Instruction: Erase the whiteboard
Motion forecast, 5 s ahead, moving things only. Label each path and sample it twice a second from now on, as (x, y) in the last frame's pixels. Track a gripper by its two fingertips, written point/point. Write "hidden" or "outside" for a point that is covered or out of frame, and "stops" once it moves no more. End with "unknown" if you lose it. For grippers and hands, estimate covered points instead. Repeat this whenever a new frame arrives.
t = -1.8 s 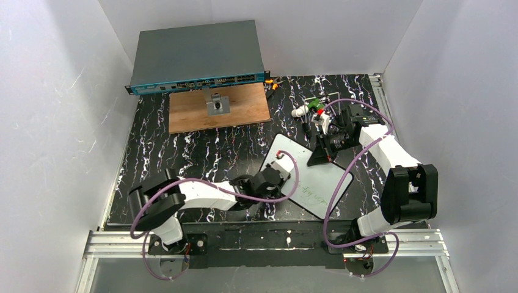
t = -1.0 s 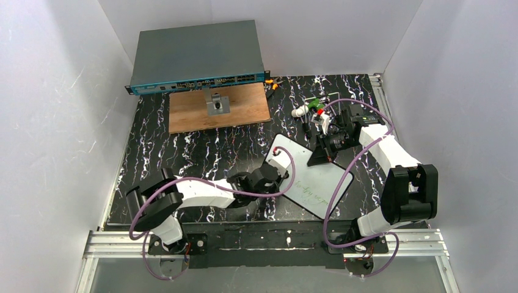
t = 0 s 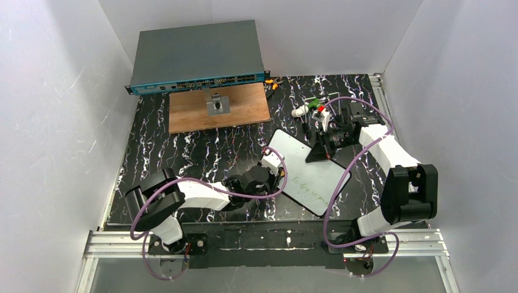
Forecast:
yellow and black eraser: (280, 172) (289, 179) (285, 173) (290, 182) (287, 175) hidden hidden hidden hidden hidden hidden
robot's left gripper: (276, 173)/(280, 175) (283, 178)/(287, 181) (278, 172)/(282, 175) (285, 179)/(289, 182) (281, 173)/(285, 176) (291, 180)/(294, 184) (283, 170)/(287, 174) (289, 175)/(293, 179) (284, 168)/(288, 172) (294, 181)/(297, 186) (279, 167)/(283, 170)

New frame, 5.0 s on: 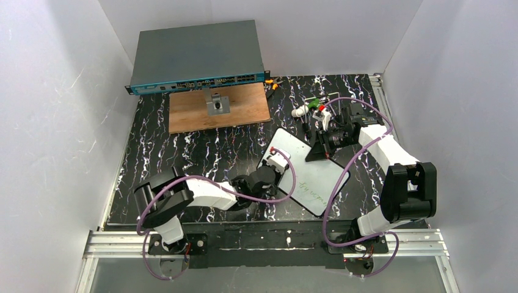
yellow and black eraser: hidden hidden hidden hidden (295, 172) (300, 181) (298, 179) (303, 183) (303, 181) (303, 180) (299, 176)
robot's left gripper: (279, 166)/(283, 169) (297, 180)/(300, 184) (282, 165)/(286, 167) (294, 176)/(298, 180) (296, 177)/(300, 180) (293, 176)/(297, 179) (296, 181)/(300, 184) (292, 179)/(295, 182) (296, 181)/(300, 184) (290, 177)/(294, 180) (298, 177)/(302, 180)

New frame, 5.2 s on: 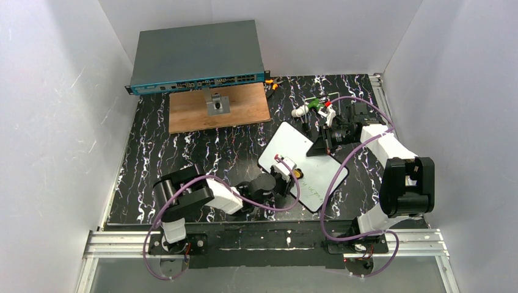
yellow and black eraser: (298, 174) (299, 177) (297, 173) (299, 174) (305, 179) (307, 184) (299, 168) (303, 179) (301, 184) (291, 179) (305, 191)
robot's left gripper: (294, 174)/(297, 178) (295, 178)/(298, 181) (288, 169)/(291, 172) (310, 188)/(313, 192) (292, 170)/(296, 173) (305, 182)/(308, 186) (292, 166)/(296, 169) (299, 183)/(303, 187) (286, 177)/(290, 181) (288, 182)/(291, 185) (306, 194)/(308, 198)

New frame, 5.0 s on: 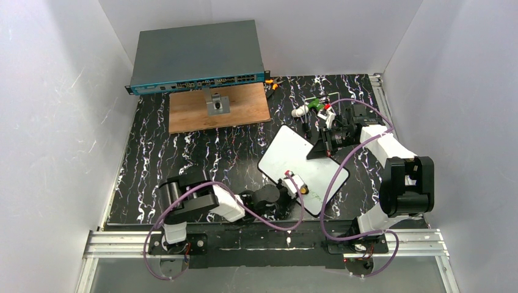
yellow and black eraser: (303, 189) (305, 191) (304, 187) (304, 182) (304, 180) (310, 184) (302, 177) (308, 183) (313, 189) (312, 190) (303, 174)
robot's left gripper: (299, 189)/(302, 193) (305, 193)/(308, 198) (299, 185)/(302, 188) (302, 180)/(305, 184) (299, 179)/(302, 183) (303, 178)/(307, 182) (300, 179)/(304, 182) (295, 173)/(298, 177) (308, 182)/(311, 186) stops

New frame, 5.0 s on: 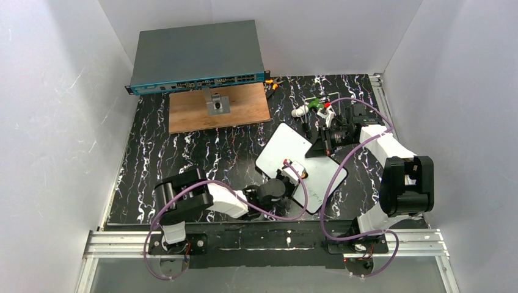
yellow and black eraser: (303, 174) hidden hidden (307, 183) hidden hidden (295, 178) (309, 191) (305, 188) (302, 185) hidden
robot's left gripper: (298, 174)/(301, 177) (316, 191)/(319, 195) (302, 179)/(306, 182) (310, 190)/(313, 194) (316, 193)/(319, 197) (302, 184)/(306, 187) (317, 196)/(320, 200) (290, 178)/(294, 181) (314, 198)/(316, 202) (295, 182)/(298, 185) (316, 195)/(319, 199)

